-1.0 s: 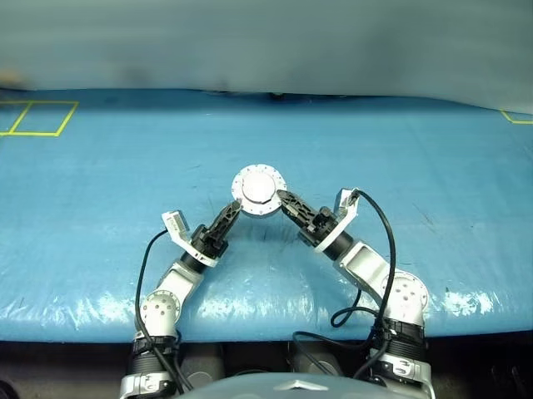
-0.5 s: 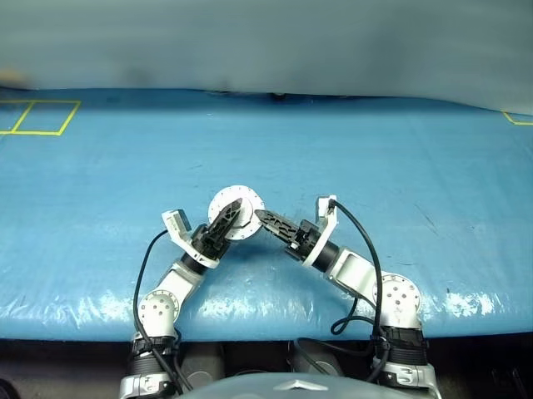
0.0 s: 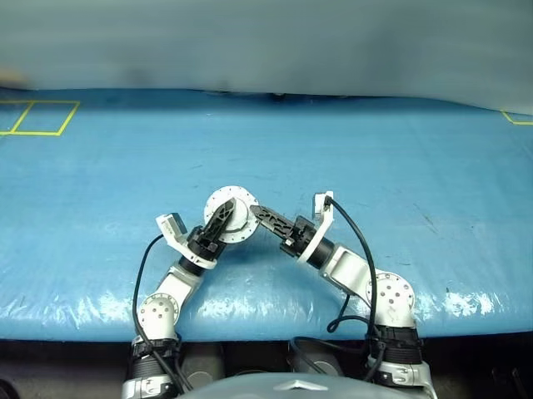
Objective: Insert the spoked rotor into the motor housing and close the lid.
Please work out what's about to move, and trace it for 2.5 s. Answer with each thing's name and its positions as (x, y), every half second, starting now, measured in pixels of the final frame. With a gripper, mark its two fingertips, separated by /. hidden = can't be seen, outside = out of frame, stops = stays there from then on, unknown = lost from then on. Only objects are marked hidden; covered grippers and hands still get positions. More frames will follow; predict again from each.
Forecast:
round silver motor housing: (232, 214) (212, 204) (164, 187) (152, 185) stops
left gripper: (233, 199)/(232, 210) (209, 187)/(209, 199) (156, 169)/(159, 183) (148, 163)/(155, 184) (190, 175)/(208, 196) (227, 189)/(252, 211)
right gripper: (251, 206)/(255, 218) (268, 187)/(273, 199) (272, 187)/(277, 200) (277, 190)/(283, 200) (295, 194)/(310, 192) (308, 200)/(335, 186)

